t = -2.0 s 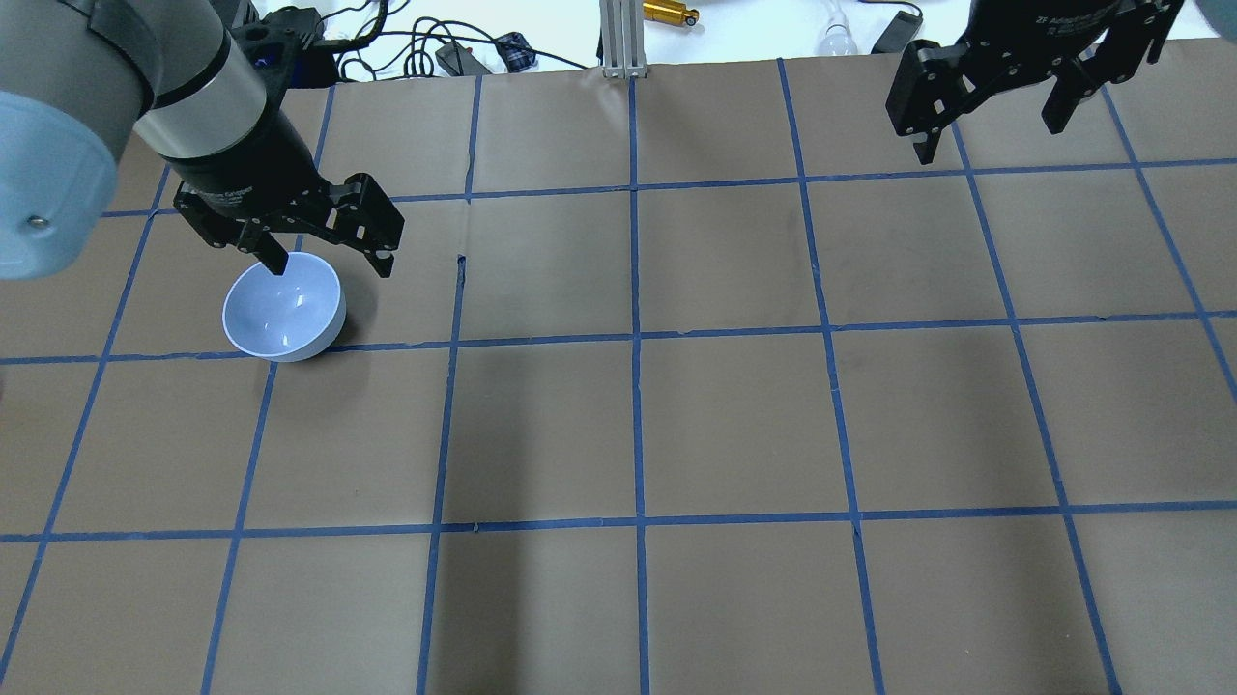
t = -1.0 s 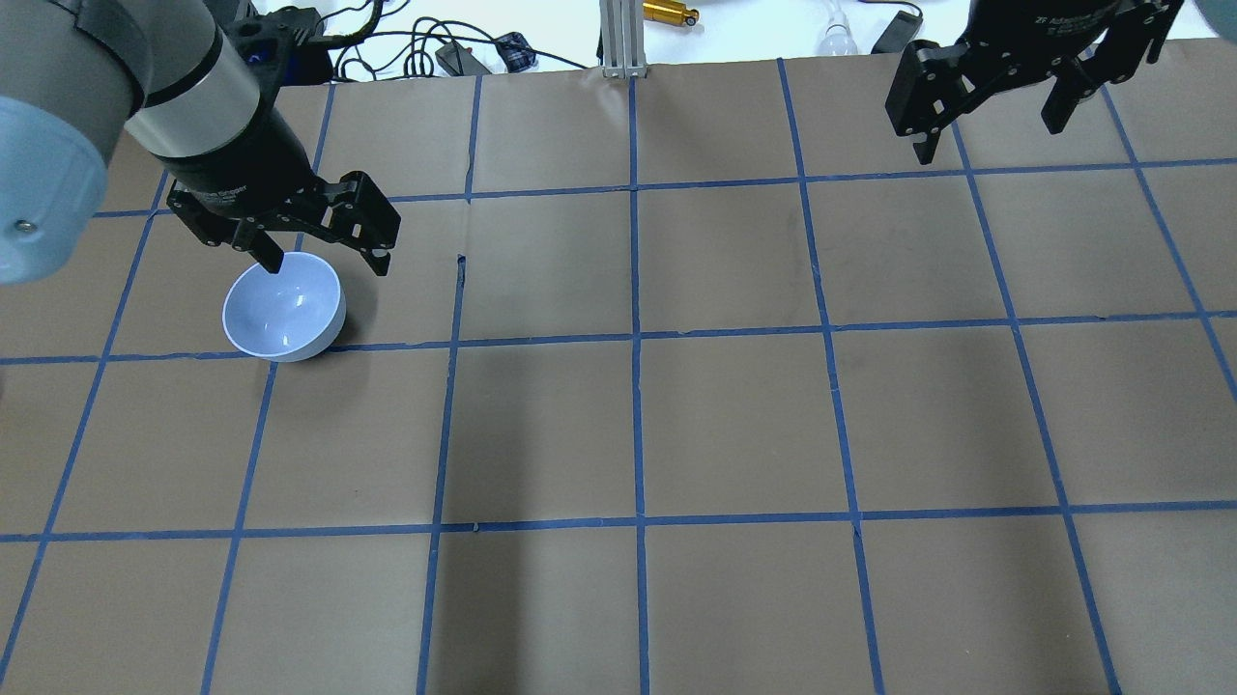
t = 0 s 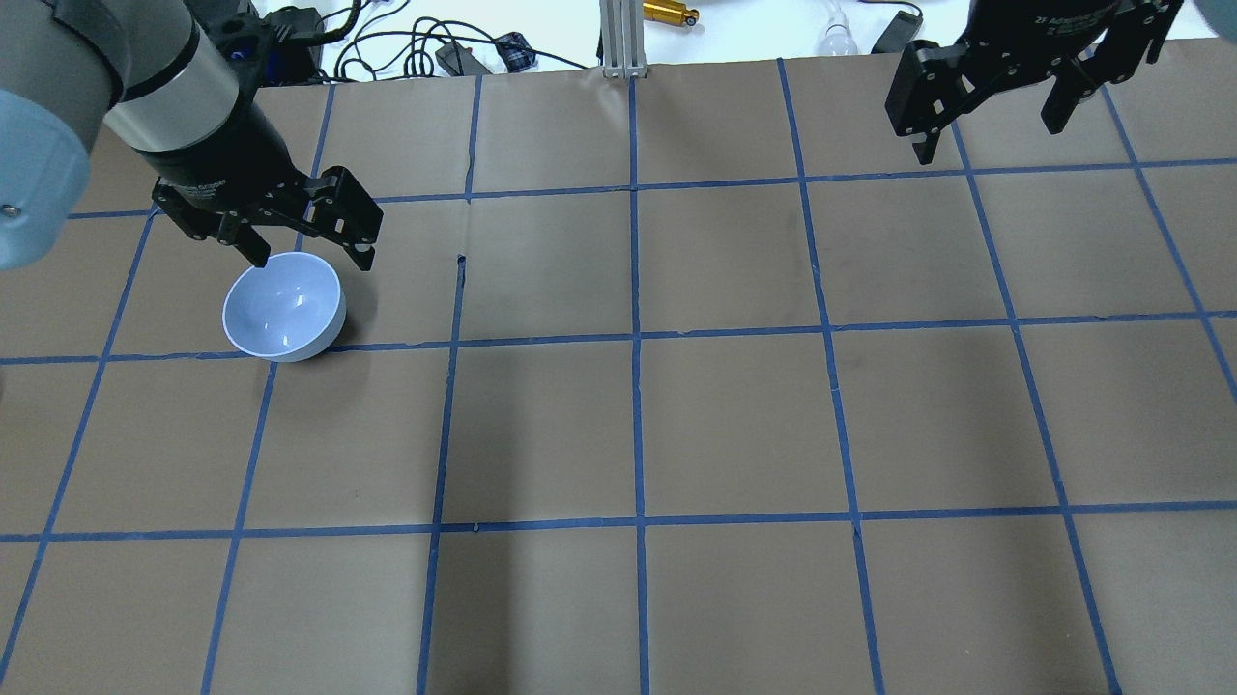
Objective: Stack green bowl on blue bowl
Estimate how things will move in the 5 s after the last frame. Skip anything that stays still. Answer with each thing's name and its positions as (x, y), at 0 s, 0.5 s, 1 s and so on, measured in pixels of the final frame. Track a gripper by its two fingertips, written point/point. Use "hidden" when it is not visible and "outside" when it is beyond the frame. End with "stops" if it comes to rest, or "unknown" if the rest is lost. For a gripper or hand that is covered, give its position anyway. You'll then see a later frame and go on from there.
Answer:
robot's left gripper: (269, 260)/(365, 263) (188, 246)/(277, 257) (74, 249)/(147, 277) outside/(22, 319) outside outside outside outside outside outside outside

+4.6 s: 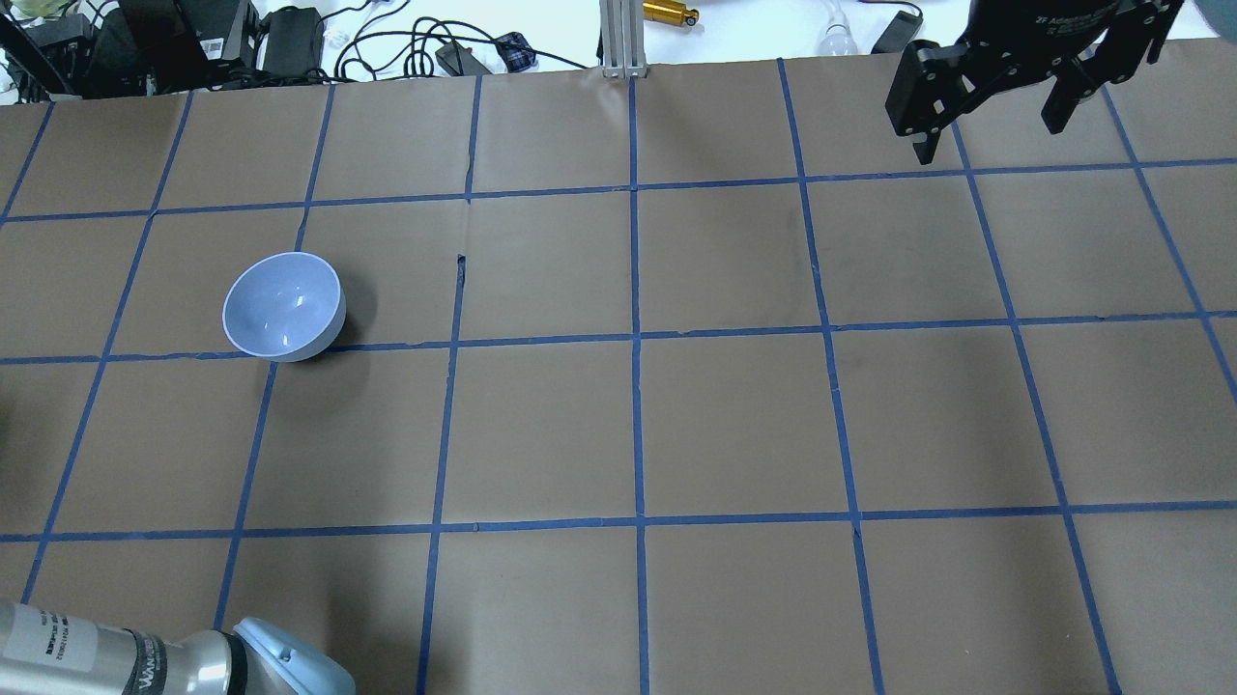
green bowl: hidden hidden hidden hidden hidden hidden hidden hidden (0, 247) (57, 228) (155, 196)
robot's left gripper: outside outside outside outside outside outside outside outside outside outside (142, 229)/(142, 233)

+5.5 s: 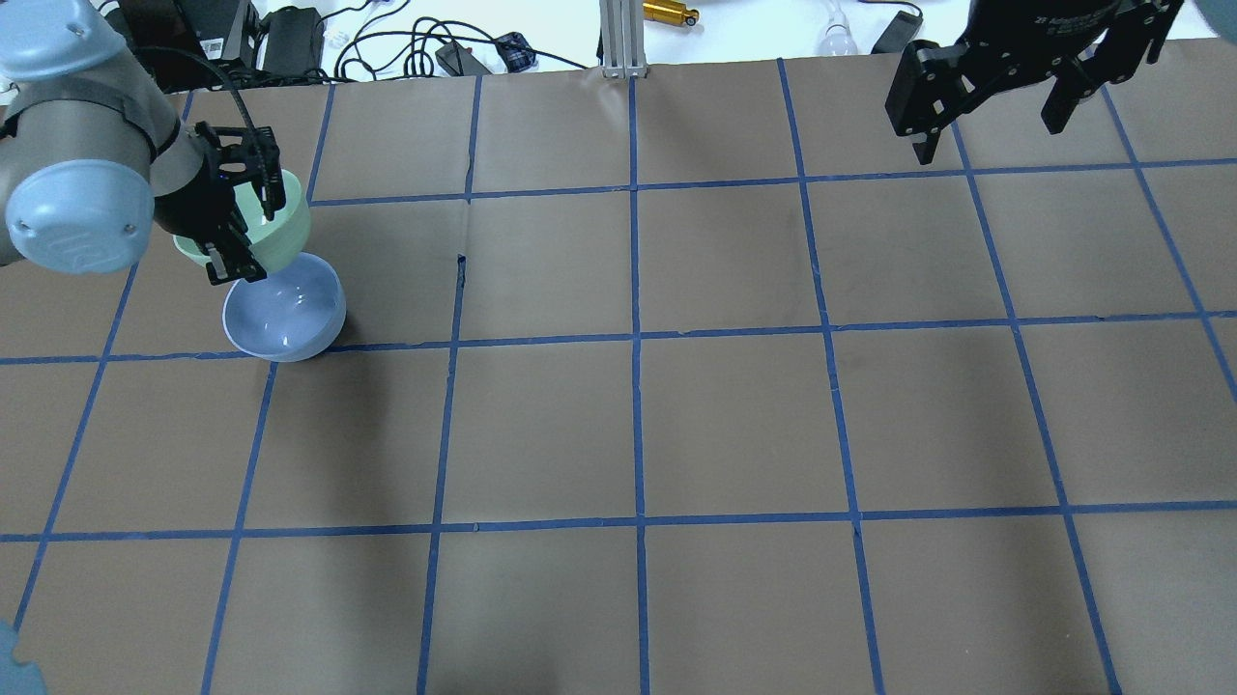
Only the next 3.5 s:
green bowl: (242, 224) (252, 263) (269, 303) stops
robot's left gripper: (256, 275)/(256, 279) (265, 314)/(266, 317) (272, 340)/(274, 350) (266, 314)/(274, 361) (268, 255)/(315, 302) (251, 252)/(337, 265) (262, 279)/(361, 276) (274, 282)/(373, 278)

